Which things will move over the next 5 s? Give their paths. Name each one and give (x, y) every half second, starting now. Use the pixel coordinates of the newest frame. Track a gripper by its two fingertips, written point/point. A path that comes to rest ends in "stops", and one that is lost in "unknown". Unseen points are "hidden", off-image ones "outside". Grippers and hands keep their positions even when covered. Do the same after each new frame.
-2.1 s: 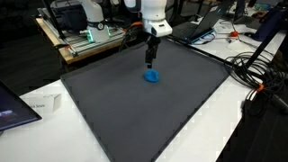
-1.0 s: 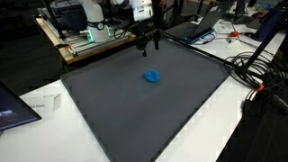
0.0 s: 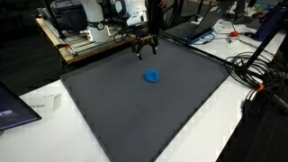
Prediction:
gripper: (142, 60)/(155, 55) (148, 57)/(161, 53) (155, 51)/(168, 49) (159, 45)/(170, 46) (168, 44)/(176, 45) (172, 51)/(177, 48) (172, 57)/(177, 53) (171, 61)/(177, 55) (170, 65)/(178, 56) (167, 71)/(177, 60) (165, 76)/(176, 64)

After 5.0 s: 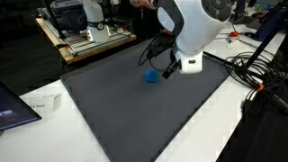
gripper: (165, 76)/(176, 64) (163, 87)/(173, 73) (156, 87)/(166, 73) (146, 80)/(154, 66) (141, 73)/(150, 61) (138, 68)/(149, 56) (136, 61)/(148, 52) (140, 57)/(152, 49) (140, 54)/(154, 48) (142, 49)/(156, 44) (142, 49)/(156, 44)

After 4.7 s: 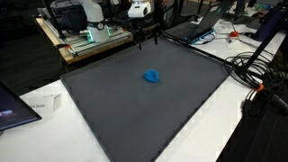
gripper: (141, 49)/(156, 45) (143, 48)/(158, 44) (149, 51)/(165, 50) (149, 59)/(165, 60) (147, 67)/(163, 69) (146, 72)/(161, 75) (144, 76)/(158, 79) (148, 77)/(156, 79) (151, 77)/(153, 77) (149, 76)/(155, 77) (147, 70)/(161, 71)

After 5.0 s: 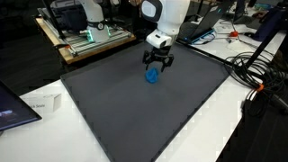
gripper: (147, 70)/(161, 71) (147, 58)/(162, 61) (153, 47)/(169, 52) (163, 47)/(179, 53) (167, 55)/(182, 62) (167, 61)/(181, 68) (165, 64)/(180, 71) (159, 62)/(173, 68) (147, 63)/(163, 67) (140, 63)/(158, 64) (140, 66)/(158, 65)

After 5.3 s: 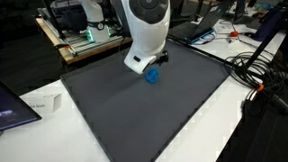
gripper: (139, 68)/(158, 65) (139, 74)/(157, 69) (137, 77)/(153, 69) (132, 72)/(147, 63) (130, 63)/(145, 54) (134, 55)/(148, 47) (136, 52)/(150, 46) (136, 50)/(152, 46) (144, 40)/(159, 38) (150, 33)/(167, 33) (155, 37)/(172, 38)

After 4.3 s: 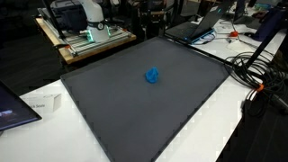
gripper: (147, 36)/(163, 34) (154, 34)/(170, 34) (157, 42)/(173, 44) (158, 51)/(172, 57) (154, 59)/(165, 68) (154, 59)/(164, 69) (154, 66)/(163, 76) (152, 71)/(159, 82) (152, 73)/(155, 82) stops

